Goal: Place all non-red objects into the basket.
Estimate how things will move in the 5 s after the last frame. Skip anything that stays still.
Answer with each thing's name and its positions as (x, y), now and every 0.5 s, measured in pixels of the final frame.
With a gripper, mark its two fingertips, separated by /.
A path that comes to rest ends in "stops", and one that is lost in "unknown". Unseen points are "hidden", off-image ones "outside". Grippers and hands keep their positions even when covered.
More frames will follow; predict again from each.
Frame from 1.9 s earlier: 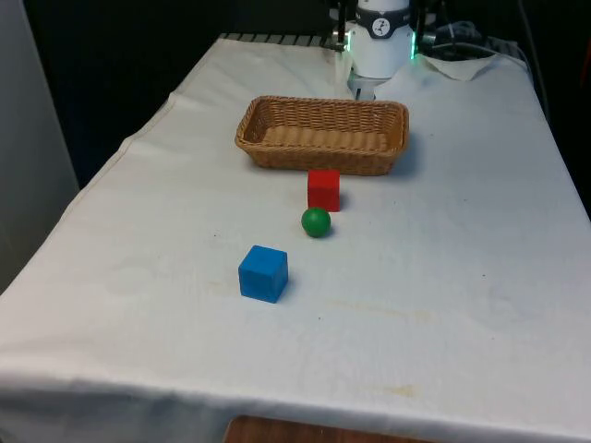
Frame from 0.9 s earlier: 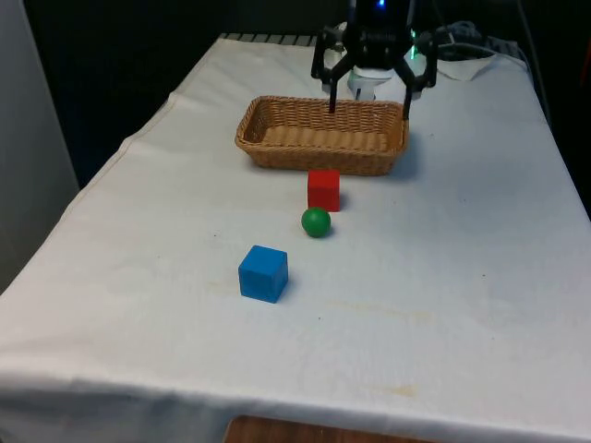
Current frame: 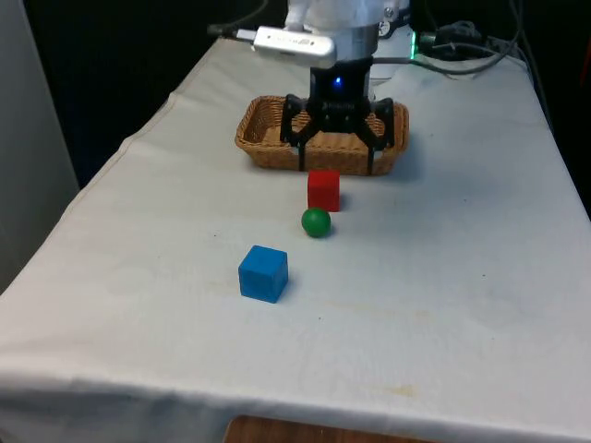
green ball: (316, 221) (316, 221) (316, 221) (316, 221) (316, 221) (316, 221) (316, 221) (315, 215) (312, 184) (306, 156) (293, 132)
robot gripper: (301, 171)/(369, 174) (291, 194)/(356, 197) (290, 212)/(355, 216) (288, 217)/(352, 221) (286, 221)/(349, 226) (287, 225)/(344, 230) (293, 228)/(337, 232) (297, 224)/(331, 227) (293, 194)/(329, 197) (287, 166)/(323, 169) (275, 143)/(310, 145)

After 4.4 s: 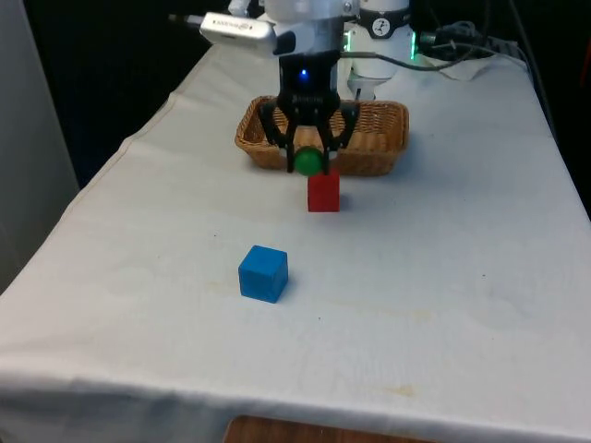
green ball: (308, 162) (295, 134) (286, 124) (278, 113) (270, 106) (271, 107) (278, 111) (285, 124) (292, 129) (301, 128) (304, 123)
robot gripper: (290, 172)/(326, 174) (276, 145)/(311, 148) (269, 134)/(303, 137) (262, 123)/(294, 126) (255, 115)/(286, 118) (256, 115)/(286, 118) (263, 120)/(292, 123) (264, 123)/(297, 127) (263, 119)/(305, 123) (264, 112)/(314, 116) (269, 107)/(322, 111)

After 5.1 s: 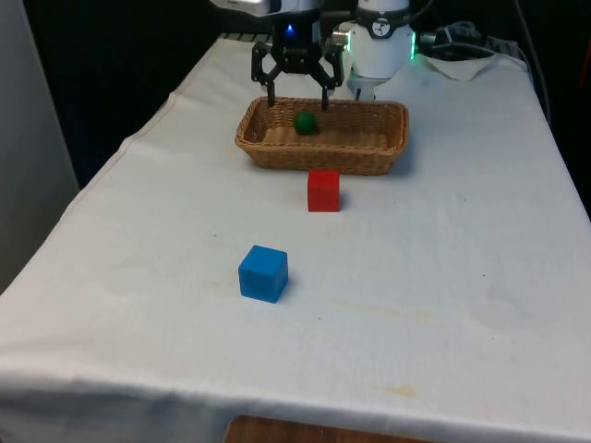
blue cube: (263, 274) (263, 274) (263, 274) (263, 274) (263, 274) (263, 274) (263, 274) (263, 274) (263, 274) (260, 267) (254, 254)
robot gripper: (271, 106)/(324, 111) (275, 106)/(331, 113) (273, 116)/(331, 122) (272, 130)/(332, 138) (270, 151)/(333, 160) (264, 179)/(330, 189) (258, 208)/(326, 218) (243, 232)/(311, 242) (225, 255)/(294, 265) (219, 261)/(283, 270) (221, 255)/(276, 263)

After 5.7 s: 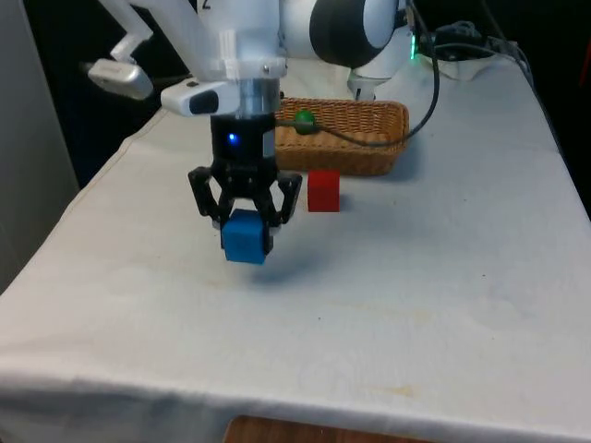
blue cube: (247, 236) (240, 192) (236, 156) (234, 133) (235, 113) (237, 101) (248, 90) (263, 81) (272, 79) (283, 86) (295, 97)
robot gripper: (223, 247)/(267, 254) (217, 203)/(262, 208) (214, 168)/(258, 171) (212, 144)/(256, 147) (212, 124)/(255, 127) (216, 110)/(257, 113) (228, 100)/(267, 102) (244, 91)/(281, 93) (253, 89)/(289, 90) (266, 95)/(300, 97) (278, 106)/(311, 108)

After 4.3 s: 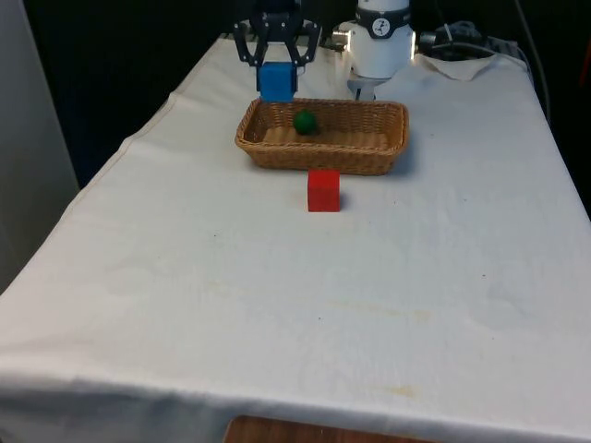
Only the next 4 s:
blue cube: (277, 81) (293, 93) (298, 103) (300, 112) (302, 121) (304, 130) stops
robot gripper: (260, 90)/(295, 92) (275, 102)/(308, 103) (282, 113)/(314, 114) (280, 117)/(319, 119) (277, 121)/(323, 124) (275, 126)/(328, 129) (292, 117)/(349, 117) (309, 108)/(370, 105) (323, 101)/(387, 96)

